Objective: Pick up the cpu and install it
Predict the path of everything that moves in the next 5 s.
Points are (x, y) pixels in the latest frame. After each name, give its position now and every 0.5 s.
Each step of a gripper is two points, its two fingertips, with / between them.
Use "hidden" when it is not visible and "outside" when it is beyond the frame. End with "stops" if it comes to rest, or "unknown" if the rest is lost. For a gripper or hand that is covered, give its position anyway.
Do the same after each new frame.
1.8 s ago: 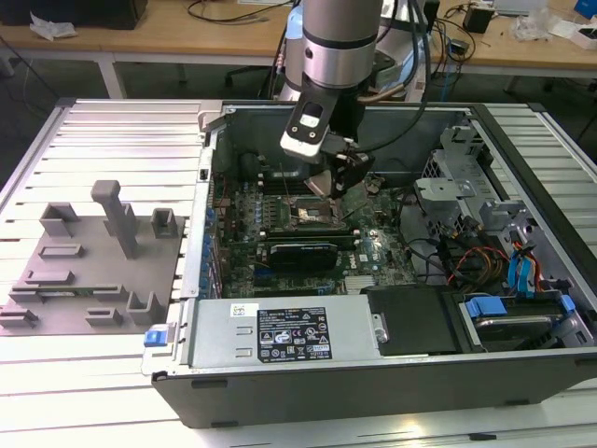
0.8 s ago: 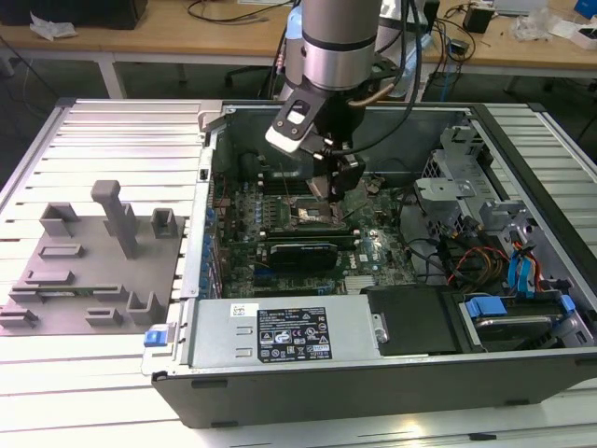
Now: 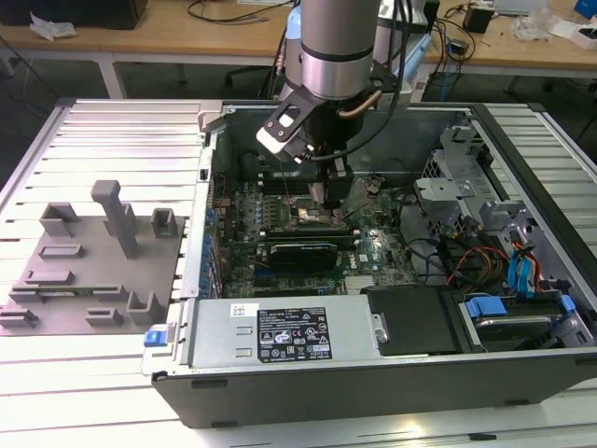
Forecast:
square silver CPU: (323, 193) (322, 195) (322, 197) (322, 199) (321, 201) (321, 202) (320, 204) (319, 205) stops
gripper: (330, 208)/(325, 186) (329, 208)/(324, 187) (327, 211)/(322, 190) (326, 213)/(321, 193) (324, 215)/(320, 194) (324, 216)/(320, 195) (324, 219)/(320, 198) (323, 219)/(319, 199) (321, 219)/(317, 199) stops

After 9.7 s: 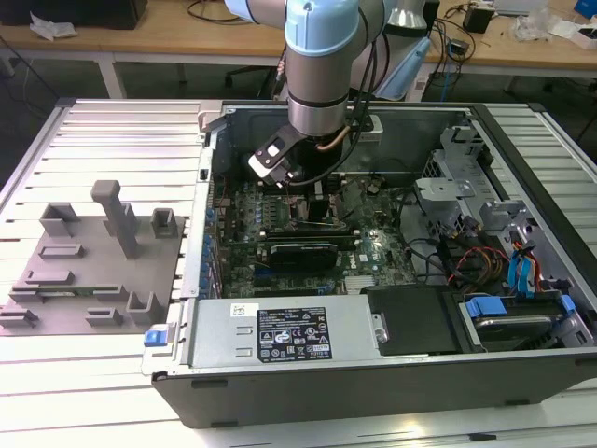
gripper: (315, 224)/(312, 204) (315, 225)/(312, 202) (316, 220)/(313, 198) (316, 219)/(313, 196) (315, 215)/(313, 201) stops

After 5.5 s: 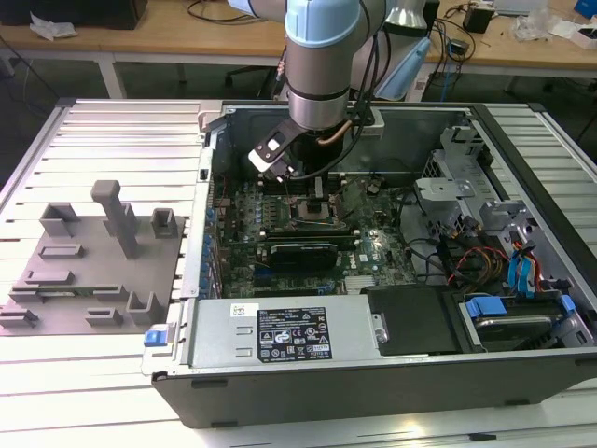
gripper: (314, 211)/(314, 211) (314, 212)/(314, 211) (314, 212)/(314, 211) (314, 209)/(314, 209) (315, 199)/(315, 198) (316, 193)/(316, 193) stops

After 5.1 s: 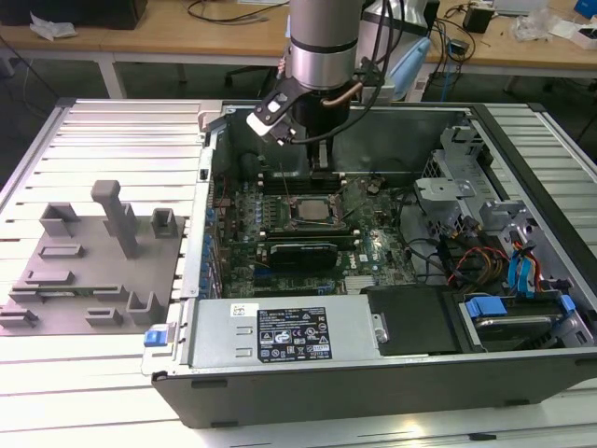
gripper: (317, 188)/(317, 187) (317, 185)/(317, 185) (317, 185)/(317, 184) (324, 185)/(323, 184) (324, 183)/(324, 183) (325, 177)/(325, 177) (325, 174)/(325, 173) (327, 174)/(327, 173) (334, 174)/(334, 173) (343, 173)/(343, 173) (353, 174)/(353, 173)

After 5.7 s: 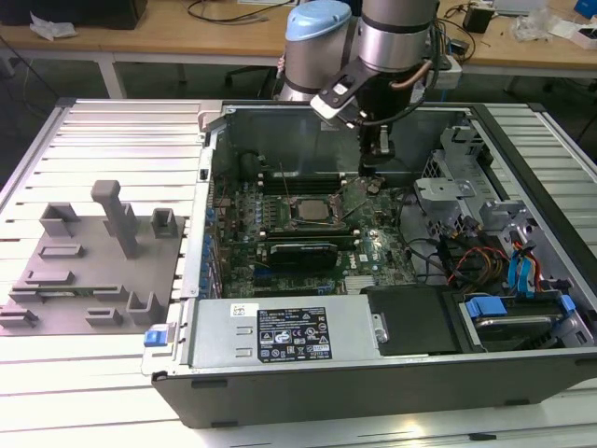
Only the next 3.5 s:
gripper: (367, 175)/(367, 175) (374, 179)/(374, 179) (377, 183)/(377, 182) (376, 188)/(376, 188) (375, 193)/(375, 192) (374, 193)/(374, 192) (368, 193)/(368, 193) (361, 193)/(361, 193)

